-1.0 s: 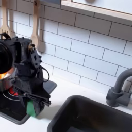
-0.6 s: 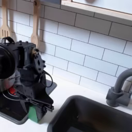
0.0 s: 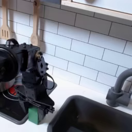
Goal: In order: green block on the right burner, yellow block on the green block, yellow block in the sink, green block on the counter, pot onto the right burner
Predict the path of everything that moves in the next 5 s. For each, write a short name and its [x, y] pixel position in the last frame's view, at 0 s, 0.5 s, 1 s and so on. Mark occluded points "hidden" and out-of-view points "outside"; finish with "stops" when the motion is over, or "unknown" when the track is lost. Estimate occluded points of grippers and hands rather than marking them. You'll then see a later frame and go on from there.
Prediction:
steel pot: [5, 75] [5, 75] [5, 75] [5, 75] [5, 75] [5, 75] [5, 75] [4, 74] [3, 74] [3, 73] [6, 77]
orange toy vegetable: hidden [2, 74] [2, 74] [2, 74] [2, 74] [2, 74] [2, 74] [2, 74] [1, 74] hidden [4, 81]
gripper: [34, 110] [34, 100] [27, 72] [12, 54] [1, 54] outside outside outside outside outside [3, 77]

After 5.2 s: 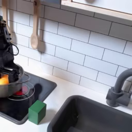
steel pot: [8, 80] [11, 83] [14, 86] [15, 87] stops
orange toy vegetable: [4, 81] [8, 84] [13, 88] [14, 89] [13, 89] [12, 88] [11, 88] [12, 87] [13, 86] stops
gripper: [5, 79] [8, 82] [16, 85] [18, 84] [19, 71] [16, 67] [6, 83] outside stops

